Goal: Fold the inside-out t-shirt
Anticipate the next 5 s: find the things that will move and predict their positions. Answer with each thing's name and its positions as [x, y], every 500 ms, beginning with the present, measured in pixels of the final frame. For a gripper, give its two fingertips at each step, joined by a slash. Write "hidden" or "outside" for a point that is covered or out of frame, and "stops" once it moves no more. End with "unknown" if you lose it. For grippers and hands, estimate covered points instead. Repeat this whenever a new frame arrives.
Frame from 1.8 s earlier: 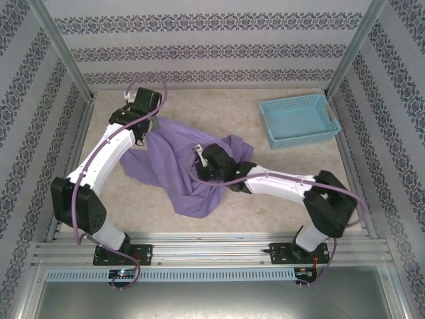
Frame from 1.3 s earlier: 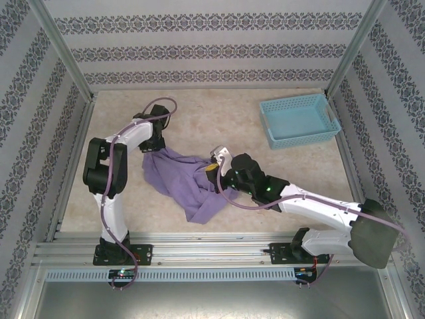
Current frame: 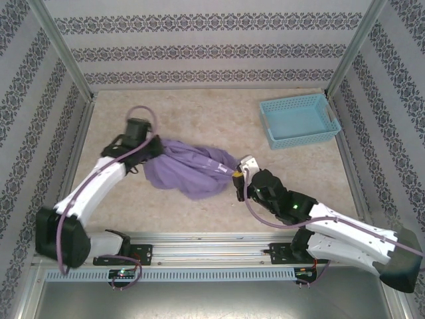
purple t-shirt: [189, 167] [189, 186] [189, 187] [194, 185] [203, 182] [205, 182] [202, 182] [202, 182] [203, 164] [204, 142] [205, 120]
robot's left gripper: [160, 147]/[160, 147] [170, 171]/[171, 171] [178, 173]/[179, 173] [177, 169]/[178, 169] [170, 163]/[183, 163] [187, 176]/[203, 178] [198, 174]/[210, 174] [196, 181]/[196, 181] [184, 189]/[184, 189] [182, 179]/[182, 179] [142, 79]/[142, 79]
robot's right gripper: [234, 174]/[234, 174] [237, 188]/[245, 184] [202, 189]/[218, 177] [205, 177]/[205, 176] [223, 168]/[223, 168] [227, 176]/[227, 175] [225, 185]/[226, 184] [222, 190]/[228, 186] [218, 173]/[229, 170] [226, 164]/[227, 163] [267, 83]/[268, 83]

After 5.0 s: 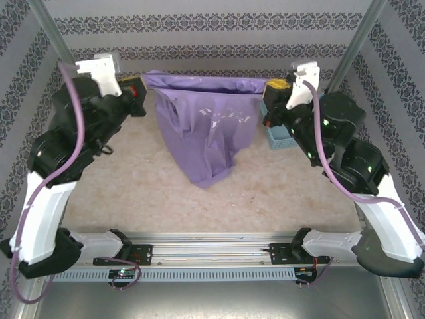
purple t-shirt: [205, 120] [209, 143] [207, 156] [205, 159] [205, 152] [203, 139] [201, 126] [217, 157] [221, 165] stops
robot's left gripper: [142, 78]/[142, 78] [176, 148]/[176, 148] [149, 143]/[149, 143] [132, 173]/[147, 169] [174, 190]/[193, 191] [181, 195]/[182, 195] [140, 106]/[141, 106] [156, 192]/[156, 192] [159, 184]/[159, 184] [158, 183]/[158, 183] [155, 182]/[156, 182]
robot's right gripper: [267, 82]/[268, 82] [239, 149]/[240, 148] [221, 146]/[221, 146] [229, 169]/[249, 165] [238, 172]/[258, 173] [240, 166]/[240, 166] [250, 102]/[251, 102] [245, 202]/[250, 203] [227, 186]/[240, 183] [219, 196]/[230, 189] [222, 189]/[222, 189]

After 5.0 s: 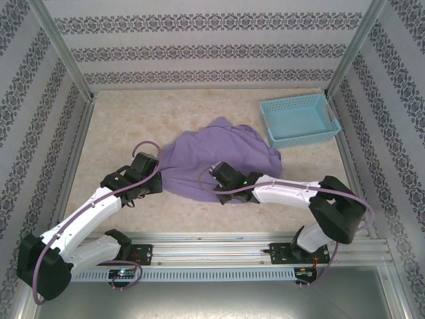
robot's left gripper: [155, 182]/[156, 182] [152, 185]/[159, 185] [179, 181]/[199, 187] [188, 179]/[196, 180] [189, 170]/[189, 170] [184, 161]/[184, 161] [182, 158]/[182, 158] [183, 158]/[183, 158] [174, 168]/[183, 167] [187, 178]/[200, 178] [193, 175]/[194, 175]
robot's right gripper: [222, 189]/[222, 189] [225, 167]/[225, 167] [221, 164]/[221, 164] [220, 162]/[221, 162] [226, 159]/[228, 158] [207, 171]/[218, 167] [197, 181]/[208, 177] [200, 168]/[201, 168] [201, 160]/[201, 160] [195, 164]/[195, 163] [200, 161]/[200, 161]

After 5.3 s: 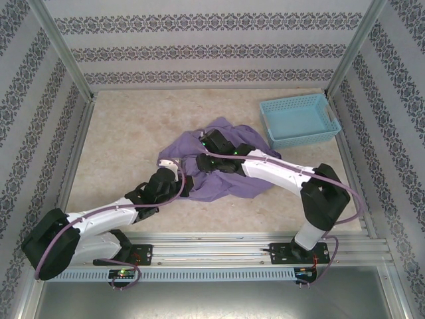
robot's left gripper: [192, 178]/[192, 178] [194, 178]/[194, 178] [194, 178]/[194, 178] [188, 173]/[188, 173] [184, 179]/[192, 179] [197, 182]/[207, 184] [203, 176]/[206, 177] [203, 175]/[203, 175] [200, 175]/[200, 175] [202, 177]/[202, 177] [184, 175]/[186, 175]
robot's right gripper: [200, 163]/[207, 161] [207, 177]/[213, 176] [205, 173]/[206, 172] [204, 170]/[204, 170] [214, 165]/[215, 165] [212, 167]/[213, 167] [211, 173]/[211, 173] [219, 165]/[219, 165] [213, 179]/[222, 175] [207, 178]/[209, 177] [228, 165]/[229, 165]

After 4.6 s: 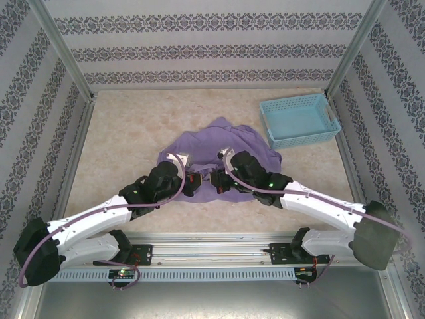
robot's left gripper: [201, 176]/[201, 176] [186, 176]/[189, 175] [205, 185]/[213, 188] [209, 184]/[218, 188] [210, 179]/[210, 179] [208, 185]/[217, 188] [204, 182]/[214, 184] [195, 182]/[207, 183] [189, 181]/[199, 179] [183, 179]/[191, 176] [184, 182]/[192, 180]
robot's right gripper: [210, 176]/[210, 176] [228, 168]/[228, 168] [226, 171]/[226, 171] [225, 172]/[225, 172] [229, 172]/[230, 172] [235, 173]/[244, 172] [232, 190]/[246, 189] [234, 189]/[239, 189] [236, 186]/[237, 186] [248, 207]/[251, 206] [229, 193]/[238, 192]

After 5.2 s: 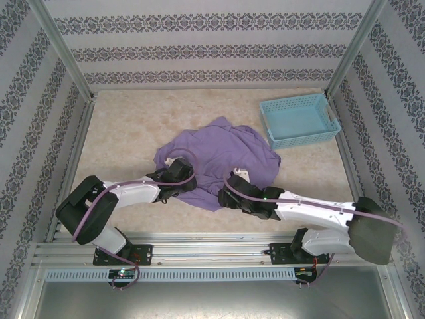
purple t-shirt: [218, 165] [218, 165] [214, 165] [214, 165] [219, 167] [208, 155] [183, 149] [165, 171] [167, 175] [169, 177] [172, 177]
robot's left gripper: [183, 183]/[192, 181] [183, 184]/[192, 182] [175, 185]/[185, 183] [172, 177]/[190, 176] [149, 175]/[167, 170] [162, 162]/[162, 162] [91, 88]/[91, 88] [190, 153]/[191, 153] [171, 164]/[191, 166] [160, 177]/[178, 179] [166, 177]/[171, 177]
robot's right gripper: [222, 195]/[234, 195] [216, 187]/[221, 189] [225, 172]/[226, 172] [239, 167]/[239, 167] [261, 184]/[262, 184] [267, 178]/[268, 178] [257, 131]/[258, 131] [267, 162]/[271, 163] [242, 173]/[255, 174] [205, 180]/[217, 181] [194, 178]/[198, 178]

